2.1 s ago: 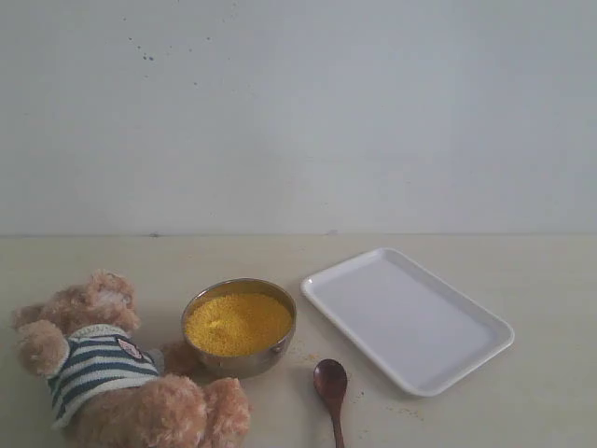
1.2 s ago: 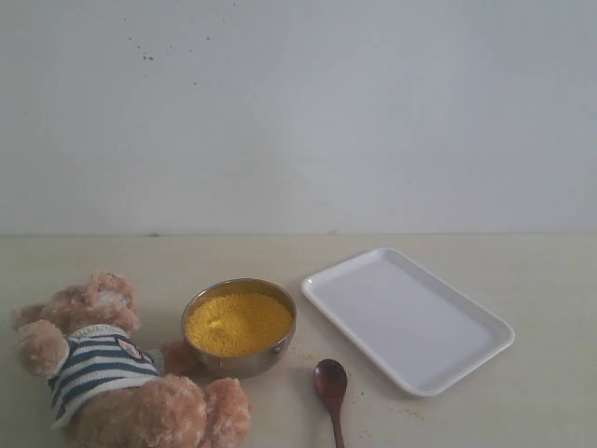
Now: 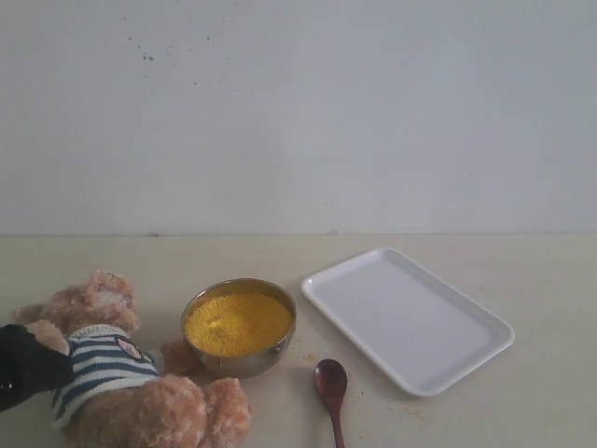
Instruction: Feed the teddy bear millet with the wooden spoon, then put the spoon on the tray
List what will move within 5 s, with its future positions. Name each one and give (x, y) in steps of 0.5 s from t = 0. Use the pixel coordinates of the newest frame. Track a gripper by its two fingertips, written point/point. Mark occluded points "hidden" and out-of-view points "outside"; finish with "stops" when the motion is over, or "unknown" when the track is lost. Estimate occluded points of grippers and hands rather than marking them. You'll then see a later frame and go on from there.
teddy bear in striped sweater: (121, 371) (121, 371) (121, 371) (122, 371) (123, 368) (100, 368) (79, 388) (93, 401) stops
left gripper: (73, 372)/(51, 397) (92, 370)/(68, 397) (111, 368)/(84, 397) (123, 351)/(98, 392) (138, 356)/(119, 383) (85, 373)/(76, 397) (31, 415)/(23, 439) outside outside outside outside

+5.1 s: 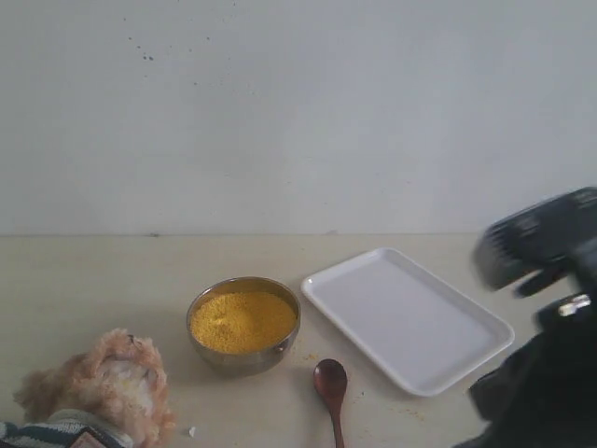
wooden spoon: (333, 399) (333, 399) (333, 399) (333, 399) (322, 405) (355, 381) hidden hidden hidden hidden (271, 338)
right gripper: outside outside (323, 444)/(363, 441) (332, 445)/(354, 443) (332, 446)/(347, 444) (386, 425)/(397, 420) (346, 382)/(354, 374) (284, 338)/(289, 328) (276, 344)/(281, 334) (281, 353)/(288, 341) (295, 362)/(304, 349)

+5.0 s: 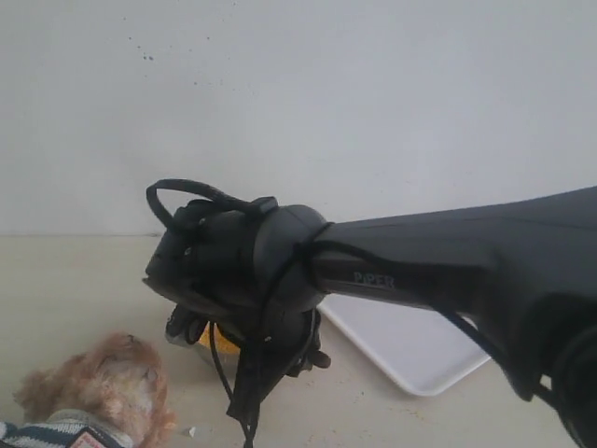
wooden spoon: (271, 338) (275, 332) (271, 294) (265, 335) (272, 403) (189, 396) (175, 387) hidden hidden hidden (126, 385)
right gripper: (295, 362)/(304, 349) (304, 362)/(315, 351) (298, 334)/(310, 324) (317, 378)/(328, 369) (354, 446)/(366, 441) (241, 425)/(250, 410) (233, 422)/(242, 407) outside outside (209, 412)/(214, 399) (207, 415)/(212, 402)

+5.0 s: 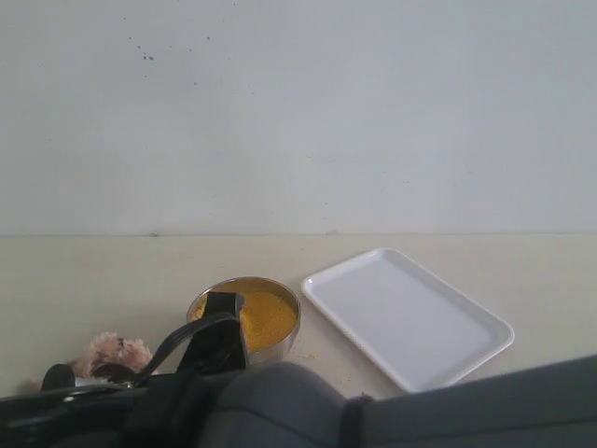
wooden spoon: (126, 385) (126, 380) (121, 369) (190, 335) (259, 300) (293, 291) (280, 306) hidden hidden hidden (275, 341)
right gripper: (207, 415)/(212, 402) (205, 413)/(210, 400) (201, 402)/(205, 389) (255, 365)/(260, 352) (310, 328)/(316, 314) (332, 310)/(338, 297) (310, 319)/(316, 306) (295, 327)/(300, 315) (291, 329)/(295, 318) (291, 342)/(296, 330) (293, 354)/(298, 342)

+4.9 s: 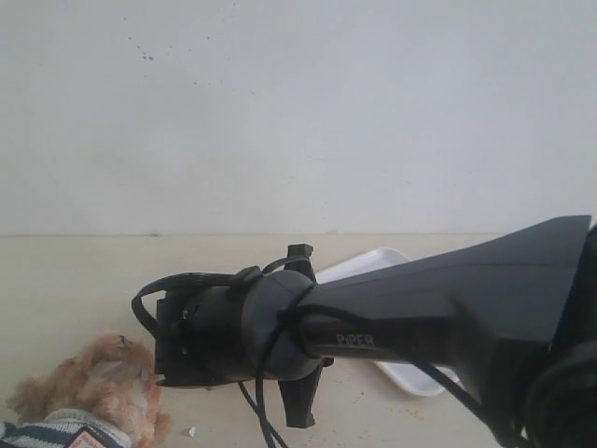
wooden spoon: (275, 341) (274, 338) (271, 336) (271, 333) (271, 330) (275, 339) (281, 363) (278, 404) (294, 419) (290, 422) (253, 434)
right gripper: (293, 354)/(298, 342) (295, 355)/(300, 342) (297, 356)/(304, 342) (299, 356)/(307, 342) (300, 354)/(309, 340) (311, 366)/(321, 354) (332, 396)/(344, 384) (358, 442)/(369, 432) outside outside outside

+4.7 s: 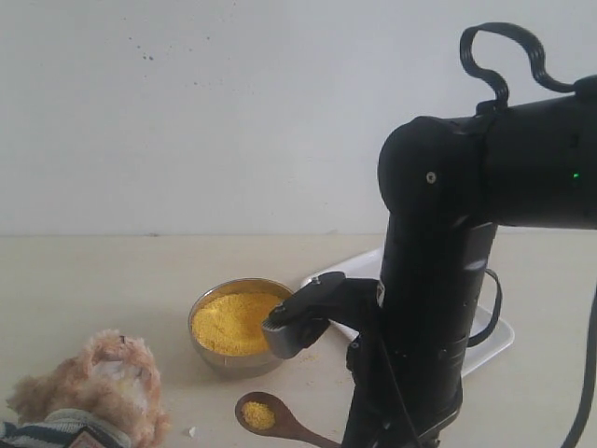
wooden spoon: (284, 425) (226, 442) (220, 417) (206, 389) (193, 379) (185, 386) (184, 381) (187, 381) hidden hidden (123, 355)
right gripper: outside outside outside outside (269, 414)/(278, 399) (250, 410)/(258, 395) (247, 398)/(253, 384) (247, 395)/(253, 382) (234, 390)/(240, 377) (222, 385)/(227, 372) (213, 380)/(218, 367)

